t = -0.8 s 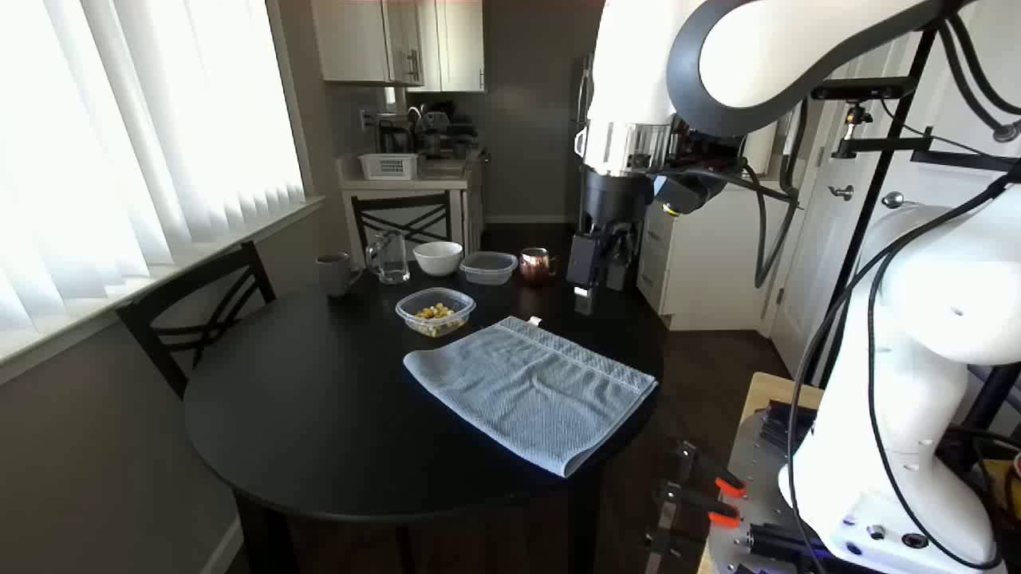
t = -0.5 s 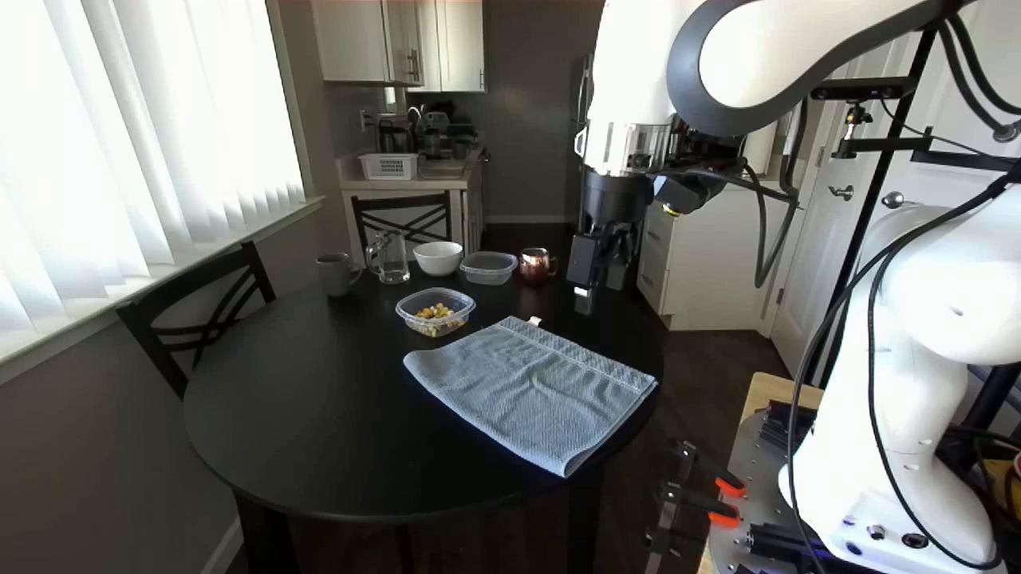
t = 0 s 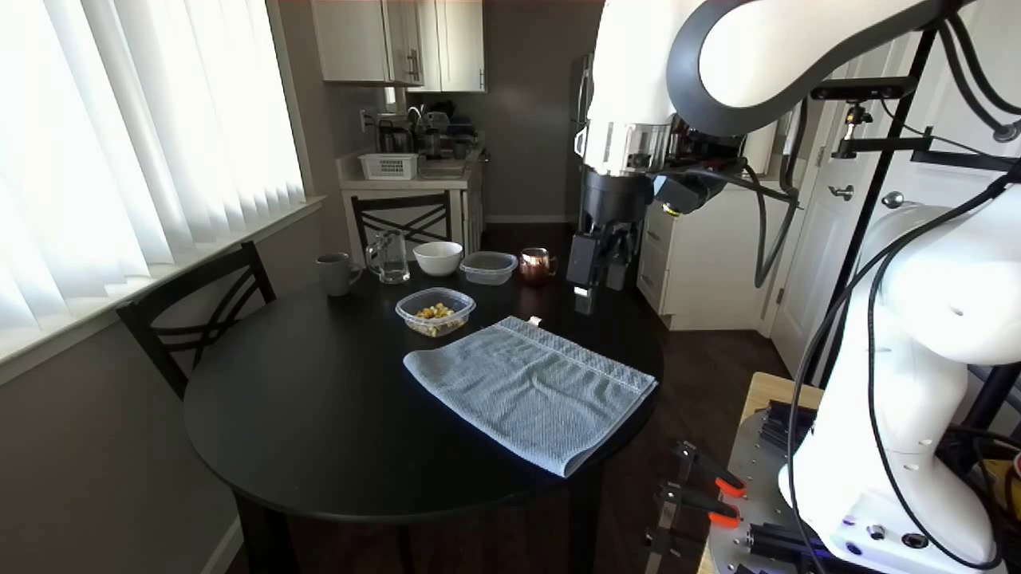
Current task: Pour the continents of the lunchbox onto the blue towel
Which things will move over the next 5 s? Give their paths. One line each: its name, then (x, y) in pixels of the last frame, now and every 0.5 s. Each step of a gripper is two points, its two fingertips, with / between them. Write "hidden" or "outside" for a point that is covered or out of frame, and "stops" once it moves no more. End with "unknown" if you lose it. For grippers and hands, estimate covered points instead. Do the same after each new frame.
gripper: (614, 288)/(584, 311) (536, 266)/(495, 276) (482, 280)/(434, 276) (462, 275)/(420, 262) (462, 287)/(429, 269) (480, 312)/(454, 293) (477, 327)/(451, 308) (475, 328)/(449, 310) (473, 320)/(450, 302) (473, 326)/(452, 310) (465, 326)/(448, 313)

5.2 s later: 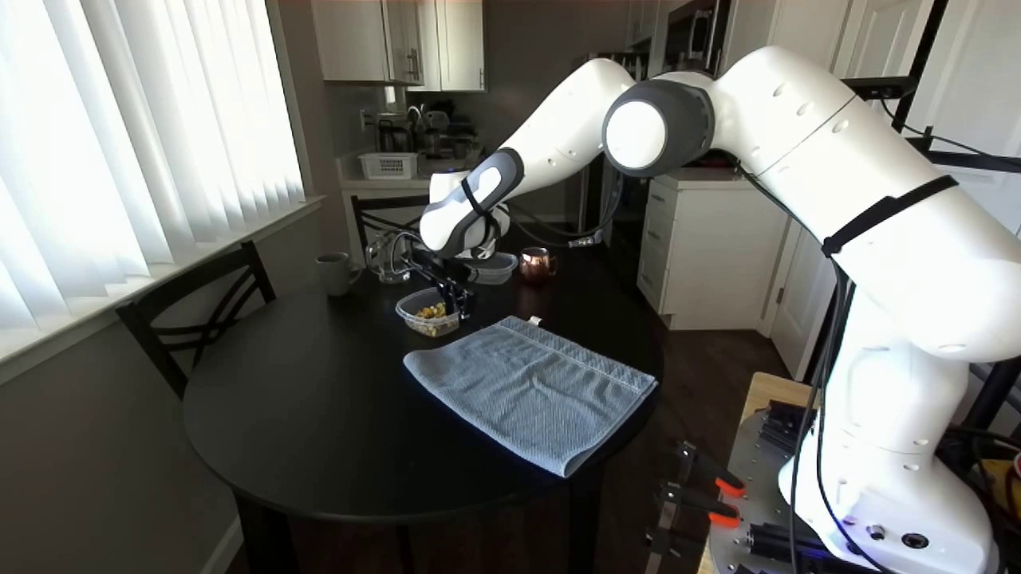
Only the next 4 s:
clear plastic lunchbox: (436, 311) (434, 311) (429, 311) (444, 290) (477, 281) (509, 295) (541, 309) (545, 319) (550, 328)
yellow and white food pieces: (434, 317) (433, 317) (428, 317) (446, 296) (477, 289) (508, 309) (539, 328) (531, 347) (522, 366)
gripper: (463, 325)/(451, 314) (455, 320)/(452, 317) (445, 317)/(444, 315) (454, 284)/(452, 283) (482, 273)/(480, 272) (506, 283)/(505, 283) (538, 289)/(537, 290) (549, 294)/(547, 296) (542, 299)/(541, 302)

